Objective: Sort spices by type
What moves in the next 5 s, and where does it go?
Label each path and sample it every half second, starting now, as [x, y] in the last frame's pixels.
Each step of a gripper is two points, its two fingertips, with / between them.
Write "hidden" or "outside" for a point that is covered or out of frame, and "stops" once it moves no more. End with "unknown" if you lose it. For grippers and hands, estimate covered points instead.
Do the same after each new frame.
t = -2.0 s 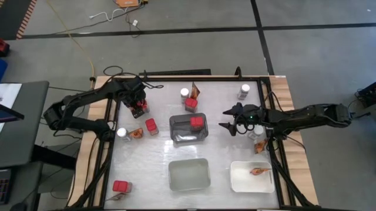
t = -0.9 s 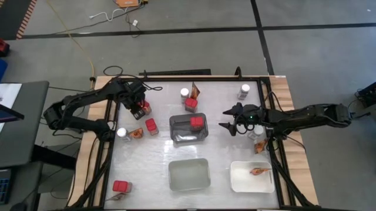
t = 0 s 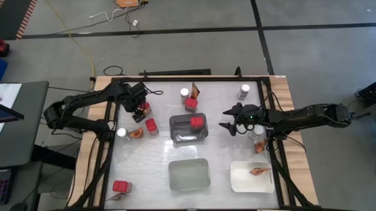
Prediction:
red-lidded spice jar: [145, 108] [145, 108] [145, 108] [145, 108] [145, 108] [145, 108] [145, 108] [145, 107] [150, 103] [170, 101] [183, 117]
robot's left gripper: [134, 108]/[139, 116] [136, 103]/[140, 112] [146, 101]/[143, 111] [147, 104]/[142, 112] [147, 101]/[143, 110] [146, 99]/[142, 109] [148, 101]/[144, 110] [147, 103]/[143, 110] [152, 97]/[150, 104] [170, 94]/[170, 102] [180, 112]/[181, 120]

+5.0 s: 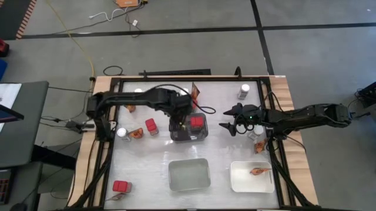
robot's left gripper: [180, 112]/[181, 120] [182, 119]/[183, 127] [183, 120]/[184, 128] [182, 119]/[184, 129] [182, 119]/[183, 128] [180, 116]/[181, 125] [174, 107]/[176, 117] [157, 114]/[161, 123] stops
robot's right gripper: [219, 124]/[223, 113] [219, 124]/[223, 113] [219, 124]/[223, 113] [219, 124]/[223, 113] [219, 124]/[223, 113] [219, 124]/[223, 113] [219, 124]/[223, 113] [219, 124]/[223, 113] [218, 122]/[222, 112] [217, 107]/[224, 97] [245, 112]/[257, 106]

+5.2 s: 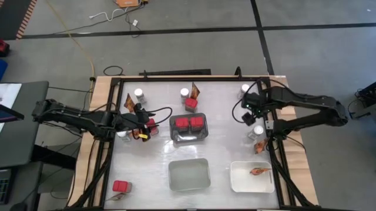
white-capped spice bottle: [256, 132] [255, 136] [252, 145] [251, 146] [251, 146] [251, 146] [251, 146] [249, 142] [244, 135] [231, 115] [224, 129]
robot's right gripper: [250, 119]/[261, 111] [252, 134]/[260, 123] [254, 138]/[262, 127] [253, 137]/[263, 127] [248, 140]/[261, 137] [248, 142]/[263, 143] [245, 142]/[259, 141] [243, 145]/[256, 144] [241, 137]/[248, 136] [226, 118]/[231, 114] [218, 130]/[220, 123]

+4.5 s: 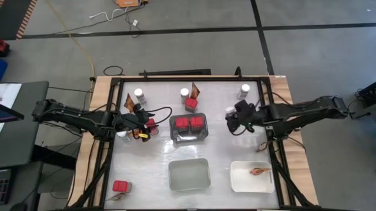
white-capped spice bottle: [231, 115] [224, 129] [215, 133] [206, 135] [198, 135] stops
robot's left gripper: [156, 115]/[159, 124] [156, 115]/[160, 124] [158, 114]/[162, 123] [158, 114]/[162, 123] [161, 113]/[164, 122] [170, 115]/[171, 124] [189, 125]/[188, 135] [199, 125]/[199, 134] [199, 124]/[199, 133] [197, 122]/[198, 134] [195, 123]/[197, 136]
robot's right gripper: [226, 118]/[231, 114] [218, 130]/[220, 123] [210, 140]/[211, 131] [200, 138]/[200, 130] [195, 140]/[195, 131] [195, 135]/[196, 127] [196, 137]/[196, 129] stops

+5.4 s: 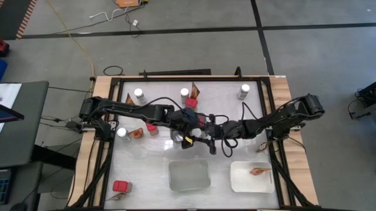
white-capped spice bottle: [197, 134] [196, 133] [196, 133] [195, 133] [193, 133] [187, 140] [182, 156] [179, 166] hidden hidden hidden
robot's left gripper: [199, 125]/[200, 138] [199, 128]/[200, 136] [199, 129]/[199, 137] [199, 128]/[199, 136] [192, 124]/[193, 132] [188, 136]/[190, 144] [183, 153]/[186, 162] [181, 163]/[183, 172] stops
robot's right gripper: [195, 140]/[195, 132] [195, 140]/[195, 131] [195, 140]/[195, 131] [196, 142]/[196, 131] [204, 140]/[205, 129] [219, 136]/[221, 126] [225, 144]/[226, 133] [225, 148]/[226, 137] stops

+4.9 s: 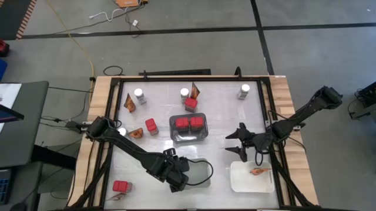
robot's left gripper: [180, 165]/[182, 174] [180, 165]/[183, 174] [180, 165]/[183, 174] [180, 164]/[183, 175] [180, 163]/[183, 175] [180, 161]/[183, 173] [177, 158]/[178, 170] [169, 150]/[170, 163] [168, 147]/[169, 159] [157, 145]/[159, 157] [153, 140]/[155, 151]

